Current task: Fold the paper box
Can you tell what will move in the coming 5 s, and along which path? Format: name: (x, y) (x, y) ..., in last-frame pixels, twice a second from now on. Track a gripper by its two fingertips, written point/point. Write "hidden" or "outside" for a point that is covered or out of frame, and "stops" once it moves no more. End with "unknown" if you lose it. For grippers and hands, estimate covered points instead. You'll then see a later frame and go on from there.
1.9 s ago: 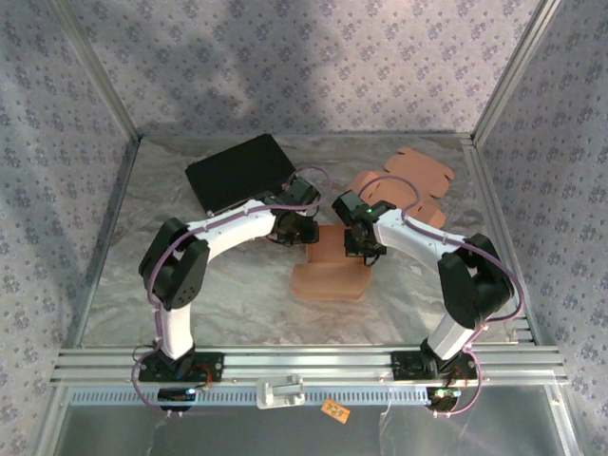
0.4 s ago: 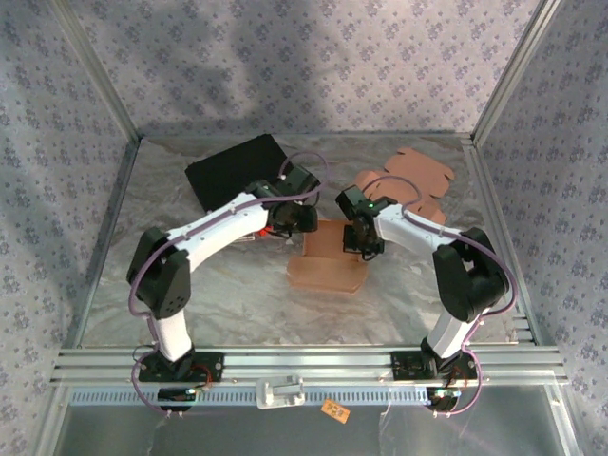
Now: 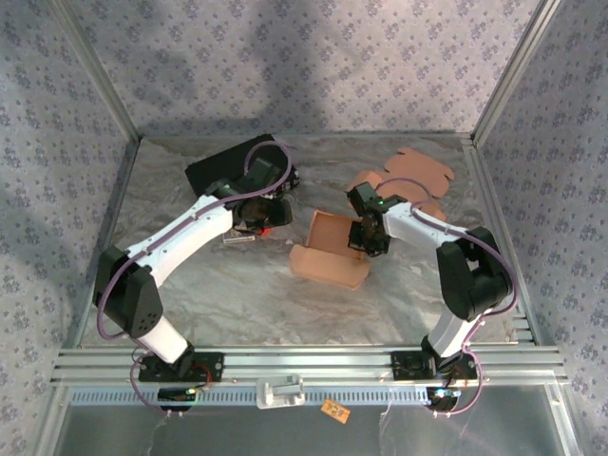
orange paper box: (332, 250) (341, 229) (341, 229) (336, 232) (331, 235) (333, 238) (334, 239) (336, 243) (337, 249) (336, 251) (336, 254)
robot's left gripper: (270, 221)/(286, 218) (276, 226)/(291, 218) (286, 225)/(301, 214) (262, 222)/(273, 212) (294, 245)/(301, 239) (303, 229)/(310, 222) (303, 230)/(310, 224) (303, 230)/(310, 224) (283, 221)/(299, 212) (267, 237)/(281, 230) (272, 240)/(285, 237)
robot's right gripper: (361, 248)/(363, 249) (370, 241)/(371, 242) (366, 247)/(367, 248) (347, 264)/(348, 265) (332, 266)/(334, 273) (337, 241)/(345, 263) (322, 205)/(340, 213) (313, 220)/(318, 221) (336, 214)/(336, 214) (337, 223)/(337, 224) (338, 219)/(339, 225)

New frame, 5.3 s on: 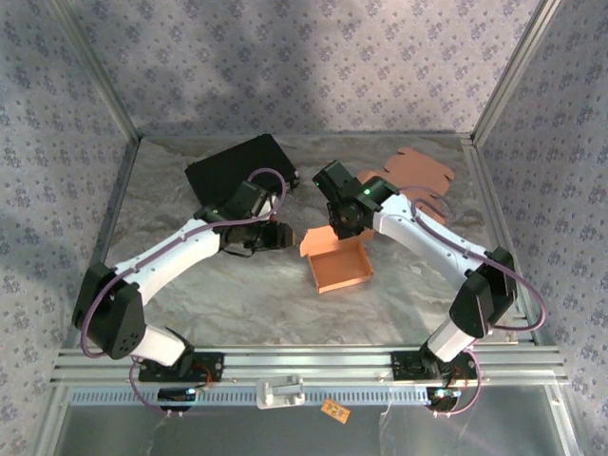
orange paper box: (338, 257) (338, 257) (338, 257) (338, 257) (338, 257) (339, 255) (340, 254) (339, 249) (321, 231) (316, 223) (317, 222)
robot's left gripper: (275, 243)/(289, 241) (277, 244)/(294, 245) (284, 247)/(303, 252) (292, 246)/(309, 251) (294, 250)/(308, 255) (300, 249)/(307, 251) (304, 248)/(306, 249) (305, 246)/(305, 246) (290, 220)/(291, 220) (290, 211)/(290, 211) (291, 214)/(291, 214)
robot's right gripper: (339, 214)/(342, 224) (357, 178)/(368, 189) (376, 233)/(394, 228) (370, 246)/(384, 236) (367, 243)/(382, 233) (365, 234)/(380, 224) (367, 234)/(380, 224) (368, 227)/(370, 225) (350, 214)/(350, 214) (342, 207)/(342, 207) (343, 213)/(343, 213)

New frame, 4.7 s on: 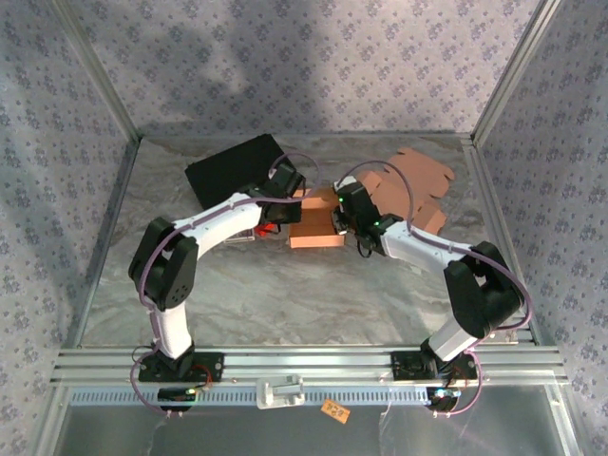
orange paper box: (316, 220) (317, 224) (319, 227) (320, 229) (321, 230) (322, 231) (320, 233) (317, 243) stops
robot's left gripper: (289, 213)/(289, 213) (291, 215)/(291, 215) (292, 222)/(292, 222) (293, 224)/(293, 224) (293, 224)/(294, 224) (294, 225)/(294, 225) (293, 227)/(294, 227) (285, 240)/(297, 241) (279, 263)/(295, 264) (264, 208)/(282, 203) (276, 229)/(293, 227)
robot's right gripper: (342, 209)/(342, 209) (343, 215)/(344, 215) (342, 221)/(345, 221) (332, 231)/(351, 231) (369, 196)/(381, 209) (350, 199)/(360, 214) (337, 216)/(344, 226) (333, 228)/(341, 236) (333, 241)/(341, 248) (334, 241)/(343, 248) (334, 236)/(347, 246)

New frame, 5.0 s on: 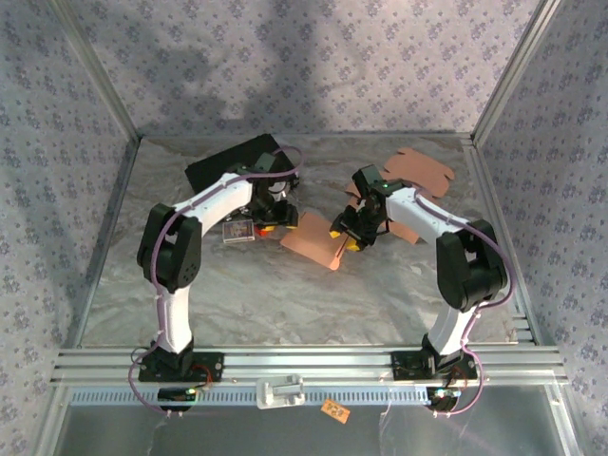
orange paper box: (314, 240) (314, 240) (317, 246) (320, 252) (323, 257) (325, 260) (324, 261) (322, 259) (320, 253) (318, 247) (325, 249)
robot's left gripper: (276, 229)/(293, 227) (282, 226)/(298, 225) (288, 234)/(301, 234) (288, 246)/(301, 245) (289, 254)/(298, 250) (286, 261)/(295, 257) (288, 262)/(294, 258) (285, 262)/(289, 259) (279, 258)/(287, 253) (276, 244)/(286, 235) (286, 242)/(299, 251)
robot's right gripper: (334, 236)/(347, 246) (334, 238)/(349, 248) (339, 242)/(355, 253) (344, 246)/(357, 254) (352, 238)/(368, 247) (347, 238)/(363, 249) (343, 241)/(358, 251) (333, 244)/(349, 256) (320, 244)/(330, 253) (323, 241)/(330, 250) (338, 240)/(343, 253)

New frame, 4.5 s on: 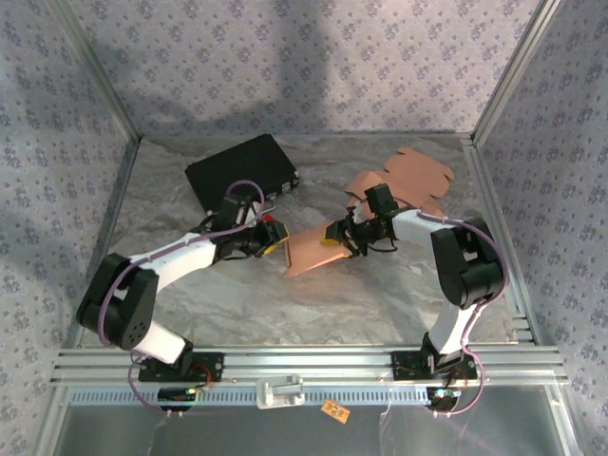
orange paper box: (318, 247) (325, 249) (332, 250) (338, 252) (338, 251) (338, 251) (338, 253) (335, 254) (330, 256) stops
robot's left gripper: (276, 244)/(287, 236) (287, 242)/(299, 250) (285, 257)/(299, 266) (293, 245)/(307, 253) (314, 242)/(321, 261) (324, 245)/(327, 265) (321, 248)/(323, 262) (316, 249)/(318, 261) (310, 251)/(313, 264) stops
robot's right gripper: (322, 242)/(330, 250) (338, 239)/(343, 252) (342, 246)/(346, 260) (344, 249)/(348, 262) (345, 249)/(349, 262) (345, 248)/(349, 262) (350, 242)/(358, 264) (380, 218)/(391, 236) (359, 243)/(377, 241) (354, 248)/(369, 243) (351, 238)/(358, 235)

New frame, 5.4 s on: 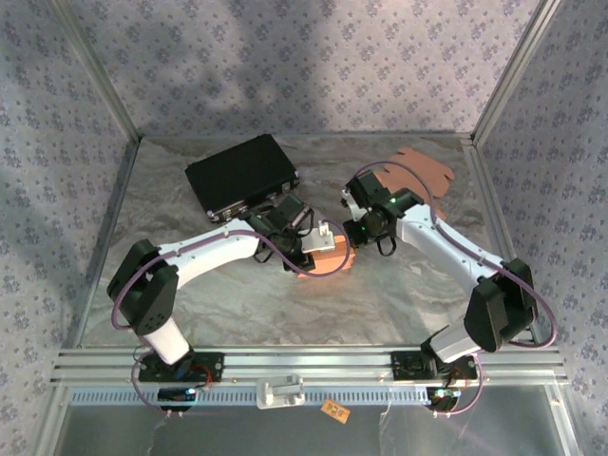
robot's left gripper: (309, 250)/(312, 264) (309, 250)/(312, 264) (308, 250)/(311, 263) (308, 250)/(312, 263) (299, 249)/(306, 264) (292, 244)/(301, 258) (284, 236)/(292, 243) (287, 247)/(294, 255) (289, 252)/(290, 253) stops
robot's right gripper: (352, 239)/(359, 236) (356, 240)/(356, 240) (355, 241)/(355, 241) (356, 245)/(356, 245) (359, 246)/(359, 246) (357, 246)/(357, 246) (354, 246)/(354, 246) stops

